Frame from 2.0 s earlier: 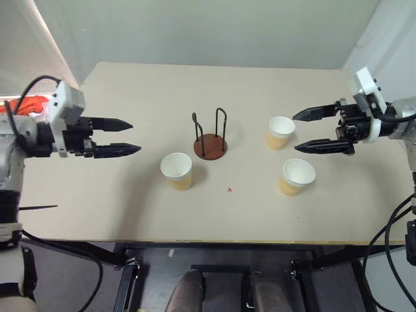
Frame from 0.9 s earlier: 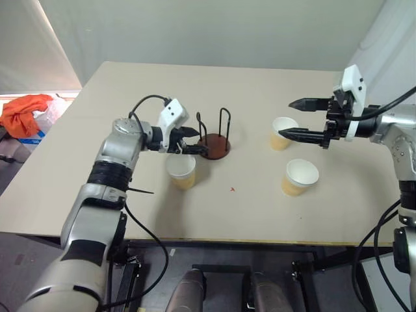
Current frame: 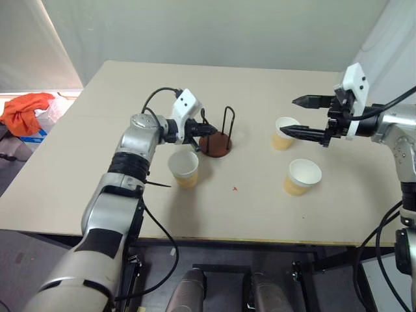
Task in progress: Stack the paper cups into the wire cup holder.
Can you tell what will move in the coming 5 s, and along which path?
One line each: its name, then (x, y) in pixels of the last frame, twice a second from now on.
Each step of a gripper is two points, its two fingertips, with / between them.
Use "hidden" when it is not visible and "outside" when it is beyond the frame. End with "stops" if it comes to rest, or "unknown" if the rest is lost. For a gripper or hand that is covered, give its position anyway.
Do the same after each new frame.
wire cup holder with brown base: (216, 136) (237, 146) (244, 178) (242, 188) (240, 191) (238, 192) (236, 192) (235, 192) (233, 192) (229, 193) (228, 194)
yellow and white paper cup: (302, 177) (303, 178) (302, 177) (304, 179) (303, 179) (301, 179) (300, 178) (298, 177) (289, 162) (242, 157) (235, 169)
yellow and white paper cup: (285, 133) (287, 134) (285, 135) (287, 135) (286, 135) (284, 135) (282, 134) (281, 134) (278, 133) (275, 133) (273, 133)
yellow and white paper cup: (184, 169) (186, 170) (186, 172) hidden hidden (181, 173) (181, 173) (179, 173) (177, 173) (173, 175) (171, 175)
left gripper: (216, 129)/(217, 131) (234, 140)/(235, 142) (239, 169)/(241, 178) (235, 172)/(237, 194) (214, 157)/(214, 192) (159, 124)/(165, 161) (135, 124)/(145, 160) (136, 144)/(150, 179) (136, 143)/(150, 179) (138, 142)/(151, 177) (145, 128)/(161, 161)
right gripper: (292, 101)/(280, 129) (304, 131)/(299, 161) (310, 156)/(313, 192) (305, 158)/(309, 193) (302, 160)/(305, 193) (301, 167)/(303, 197) (296, 171)/(297, 196) (289, 175)/(289, 192) (290, 162)/(286, 168) (248, 162)/(246, 171) (258, 145)/(254, 158)

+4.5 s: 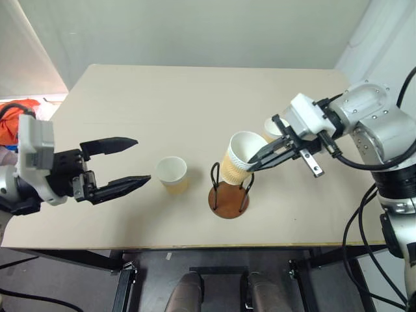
wire cup holder with brown base: (229, 193) (228, 194) (227, 194) (226, 194) (225, 194) stops
yellow and white paper cup: (242, 157) (235, 169) (228, 182) (225, 186) stops
yellow and white paper cup: (275, 133) (273, 133) (272, 133) (268, 126) (259, 107) (240, 123) (231, 149) (229, 166) (222, 181) stops
yellow and white paper cup: (173, 175) (171, 175) (170, 176) (168, 177) (168, 177) (167, 176) stops
left gripper: (138, 142)/(151, 177) (145, 128)/(161, 161) (153, 115)/(171, 146) (154, 112)/(173, 144) (148, 115)/(165, 150) (131, 131)/(142, 165) (130, 140)/(140, 174) (132, 143)/(142, 177) (136, 159)/(142, 194) (169, 170)/(168, 201) (169, 177)/(171, 191)
right gripper: (248, 162)/(246, 171) (258, 145)/(254, 158) (268, 127)/(263, 146) (269, 117)/(263, 135) (260, 106)/(255, 115) (248, 124)/(243, 135) (240, 151)/(236, 162) (237, 167)/(236, 180) (220, 153)/(239, 190) (205, 135)/(215, 175) (222, 133)/(229, 172)

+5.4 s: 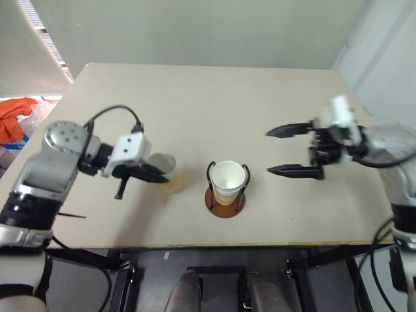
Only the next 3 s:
wire cup holder with brown base: (226, 193) (230, 194) (235, 196) (238, 196) (238, 196) stops
yellow and white paper cup: (227, 186) (232, 186) (236, 188) (240, 189) (239, 189) (238, 190) (236, 190)
yellow and white paper cup: (228, 181) (233, 182) (238, 184) (241, 184) (241, 184) (239, 185) (237, 186)
yellow and white paper cup: (164, 172) (203, 145) (232, 135) (244, 152) (244, 161) (240, 173) (237, 181)
left gripper: (166, 174)/(170, 181) (201, 148)/(205, 158) (229, 139)/(231, 150) (241, 158)/(241, 168) (234, 166)/(234, 175) (191, 165)/(190, 176) (143, 167)/(143, 179)
right gripper: (265, 134)/(266, 170) (318, 147)/(311, 185) (365, 160)/(350, 197) (351, 172)/(341, 218) (342, 174)/(335, 221) (321, 157)/(320, 198) (302, 145)/(307, 177)

